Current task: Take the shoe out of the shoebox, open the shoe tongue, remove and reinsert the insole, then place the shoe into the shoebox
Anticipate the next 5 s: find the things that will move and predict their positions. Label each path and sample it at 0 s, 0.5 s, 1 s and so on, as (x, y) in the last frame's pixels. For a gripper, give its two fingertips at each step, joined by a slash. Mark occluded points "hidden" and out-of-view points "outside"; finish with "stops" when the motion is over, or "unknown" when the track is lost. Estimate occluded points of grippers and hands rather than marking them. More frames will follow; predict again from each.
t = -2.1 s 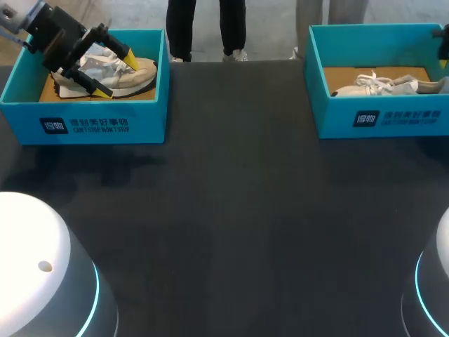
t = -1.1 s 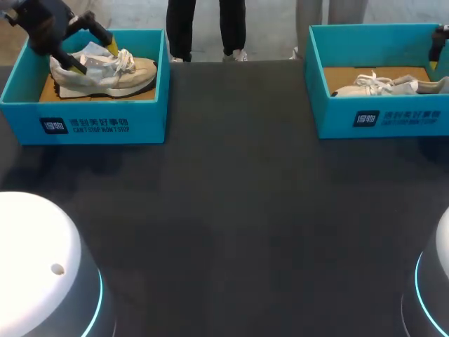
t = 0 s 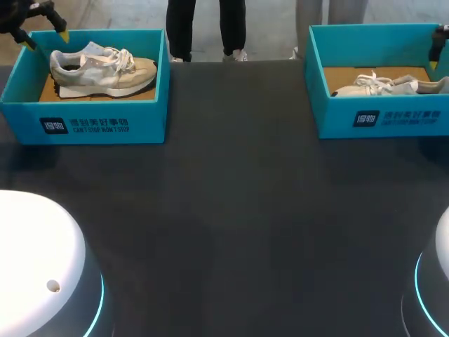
beige sneaker: (103, 73) (103, 73) (103, 73) (103, 73) (103, 73) (103, 73) (103, 73) (103, 73) (103, 73) (100, 71) (96, 65)
robot's left gripper: (65, 40)/(35, 47) (50, 43)/(20, 46) (48, 44)/(19, 44) (44, 46)/(30, 46) (52, 45)/(38, 45) (59, 54)/(44, 54) (59, 62)/(45, 62) (60, 68)/(45, 67) (61, 72)/(43, 72) (60, 75)/(47, 74) (53, 71)/(48, 71)

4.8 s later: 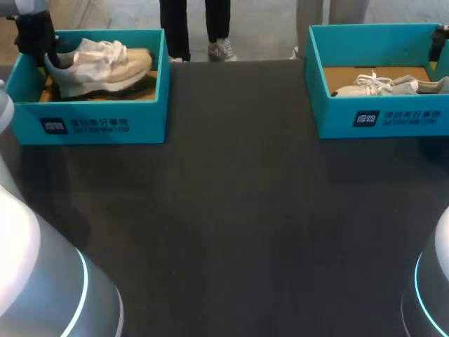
beige sneaker: (98, 69) (95, 60) (90, 40) (81, 14) (78, 5) (76, 1) (85, 1) (95, 0) (115, 11) (129, 26) (143, 43)
robot's left gripper: (54, 74)/(48, 73) (51, 65)/(46, 65) (46, 44)/(41, 44) (35, 16)/(30, 16) (30, 6)/(25, 6) (30, 6)/(25, 6) (37, 7)/(32, 7) (43, 0)/outside (56, 11)/(50, 10) (69, 21)/(63, 20) (75, 33)/(68, 32)

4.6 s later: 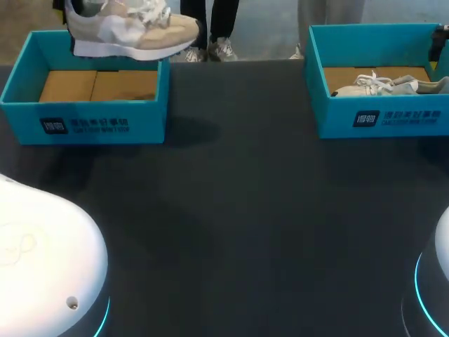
beige sneaker: (132, 29) (145, 46) (159, 63) (178, 85) (202, 111) (218, 128) (227, 146) (234, 165) (241, 181) (247, 187) (247, 194)
robot's left gripper: (71, 23)/(65, 22) (76, 36)/(69, 35) (90, 54)/(83, 53) (109, 80)/(102, 79) (130, 106)/(123, 105) (147, 123)/(140, 123) (154, 137)/(147, 137) (166, 164)/(160, 164) (179, 181)/(173, 181) (186, 186)/(180, 186) (184, 194)/(179, 193)

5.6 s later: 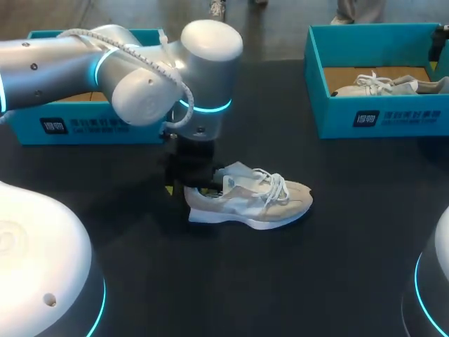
robot's left gripper: (197, 192)/(173, 191) (204, 176)/(166, 178) (192, 147)/(157, 158) (184, 147)/(148, 159) (186, 145)/(152, 160) (170, 156)/(142, 179) (155, 165)/(134, 193) (150, 171)/(137, 202) (142, 179)/(135, 211) (141, 182)/(139, 214) (145, 178)/(143, 208)

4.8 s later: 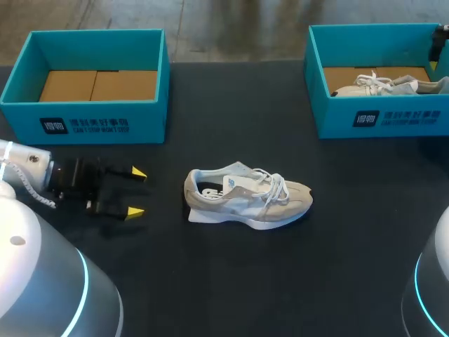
robot's left gripper: (145, 180)/(143, 210) (145, 176)/(143, 206) (145, 176)/(143, 206) (152, 172)/(151, 203) (172, 172)/(170, 201) (188, 176)/(185, 204) (193, 181)/(191, 210) (200, 180)/(199, 208) (207, 181)/(205, 209) (207, 185)/(205, 209) (208, 186)/(205, 209)

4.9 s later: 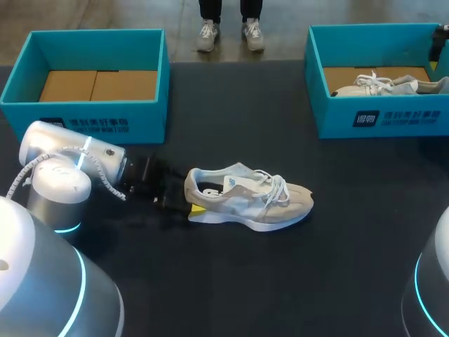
robot's right gripper: (436, 67)/outside (436, 67)/outside (420, 64)/outside (380, 66)/(418, 66) (349, 82)/(387, 82) (341, 93)/(379, 92) (341, 93)/(379, 92) (326, 97)/(364, 96) (295, 114)/(334, 114) (256, 137)/(294, 139) (236, 152)/(275, 153)

